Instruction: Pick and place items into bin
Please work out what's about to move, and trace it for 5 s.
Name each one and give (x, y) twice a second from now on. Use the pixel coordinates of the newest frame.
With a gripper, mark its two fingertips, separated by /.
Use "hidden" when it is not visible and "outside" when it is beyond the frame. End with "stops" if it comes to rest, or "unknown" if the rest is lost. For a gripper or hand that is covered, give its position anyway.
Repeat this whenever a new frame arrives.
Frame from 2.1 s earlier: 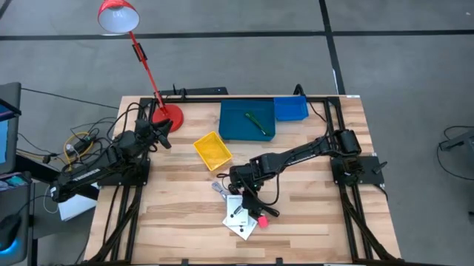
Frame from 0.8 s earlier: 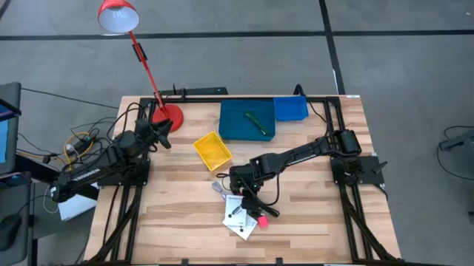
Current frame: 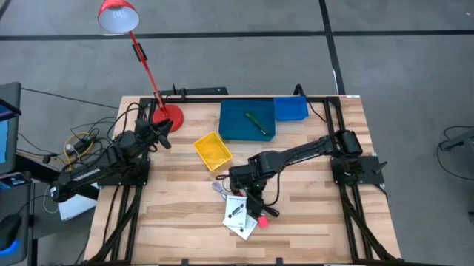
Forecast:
robot's left gripper: (171, 120)/(173, 122) (169, 118)/(171, 119) (179, 153)/(177, 156) (187, 163)/(187, 164) (192, 176)/(192, 178) (196, 190)/(197, 191) (205, 207)/(206, 209) (210, 212)/(209, 216) (214, 212)/(212, 216) (218, 199)/(216, 201) (217, 205)/(215, 208)
robot's right gripper: (252, 196)/(252, 194) (270, 190)/(270, 187) (283, 179)/(283, 176) (292, 180)/(293, 178) (292, 181)/(293, 179) (292, 188)/(292, 185) (290, 190)/(290, 187) stops

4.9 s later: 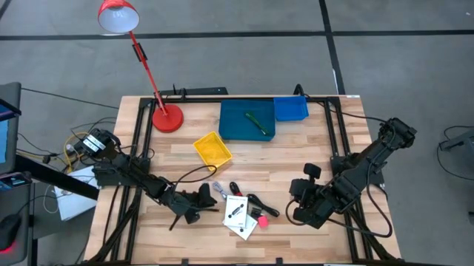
robot's left gripper: (218, 203)/(215, 205) (219, 205)/(214, 206) (220, 206)/(216, 207) (224, 204)/(220, 205) (223, 206)/(218, 206) (235, 204)/(230, 205) (234, 207)/(228, 208) (230, 208)/(227, 209) (228, 211)/(228, 211) stops
robot's right gripper: (290, 192)/(290, 189) (290, 192)/(290, 189) (285, 196)/(285, 193) (272, 206)/(273, 204) (263, 209)/(263, 206) (261, 210)/(262, 208) (260, 208)/(260, 206) (256, 213)/(257, 211) stops

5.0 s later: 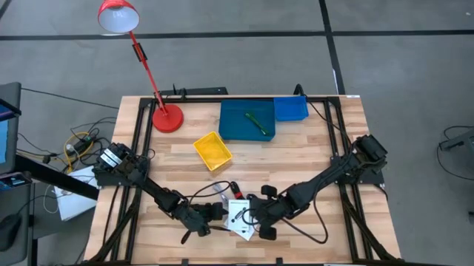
robot's right gripper: (255, 216)/(256, 214) (254, 215)/(254, 213) (252, 216)/(252, 213) (251, 214)/(251, 213) (248, 214)/(248, 213) (245, 213)/(245, 213) (248, 214)/(248, 213) (247, 218)/(247, 218) (253, 220)/(253, 219) (250, 227)/(250, 226) (246, 223)/(246, 222)

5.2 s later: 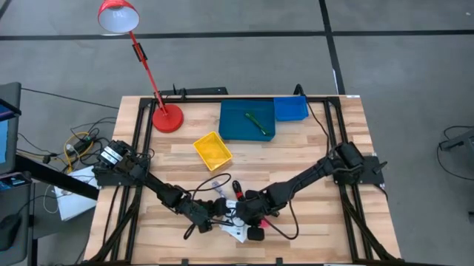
white printed packet: (235, 216) (234, 217) (233, 218) (233, 213) (226, 186) (211, 154) (212, 148) (213, 150) (210, 153) (208, 157) (213, 154)
robot's left gripper: (230, 213)/(226, 214) (230, 214)/(226, 215) (228, 216)/(228, 216) (229, 214)/(228, 214) (223, 185)/(223, 186) (205, 154)/(205, 155) (206, 148)/(205, 149) (207, 151)/(206, 152) (206, 150)/(204, 153) (206, 150)/(204, 154) (207, 156)/(204, 160)
robot's right gripper: (244, 221)/(244, 220) (243, 220)/(242, 220) (243, 221)/(243, 220) (243, 226)/(243, 225) (259, 218)/(259, 217) stops

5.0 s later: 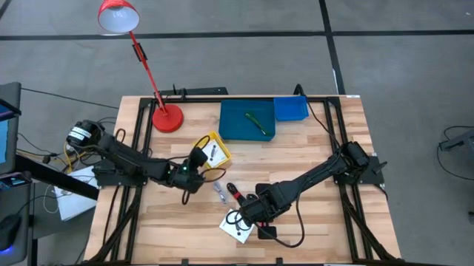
robot's left gripper: (207, 155)/(204, 159) (207, 183)/(203, 187) (211, 197)/(207, 199) (214, 207)/(211, 211) (212, 213)/(210, 218) stops
robot's right gripper: (260, 216)/(260, 215) (258, 219)/(258, 218) (255, 227)/(255, 226) (256, 233)/(255, 232) (253, 238)/(252, 237) (251, 239)/(249, 236) (249, 239)/(246, 234) (249, 236)/(245, 230) (249, 237)/(245, 232) (249, 234)/(246, 229) (247, 228)/(247, 228)

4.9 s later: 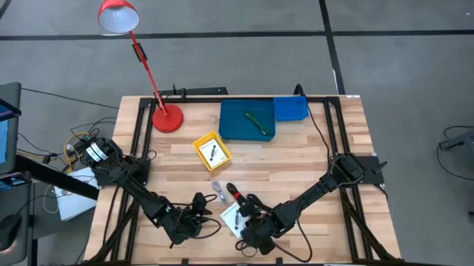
white printed packet: (237, 219) (236, 219) (234, 219) (234, 220) (233, 220) (230, 221) (234, 225) (236, 227) (236, 227) (230, 228) (225, 228)
robot's left gripper: (213, 213)/(210, 219) (213, 214)/(210, 219) (213, 214)/(210, 219) (213, 214)/(210, 219) (213, 214)/(210, 219) (213, 215)/(210, 220) (213, 215)/(210, 220) (214, 212)/(211, 216) (214, 209)/(210, 213) (215, 206)/(211, 209) (218, 208)/(215, 211)
robot's right gripper: (247, 227)/(247, 227) (247, 234)/(244, 229) (245, 234)/(242, 228) (244, 236)/(241, 230) (241, 235)/(237, 230) (239, 236)/(239, 235) (241, 242)/(241, 242) (242, 242)/(242, 242) (241, 242)/(241, 242) (234, 246)/(234, 246) (231, 244)/(231, 244)

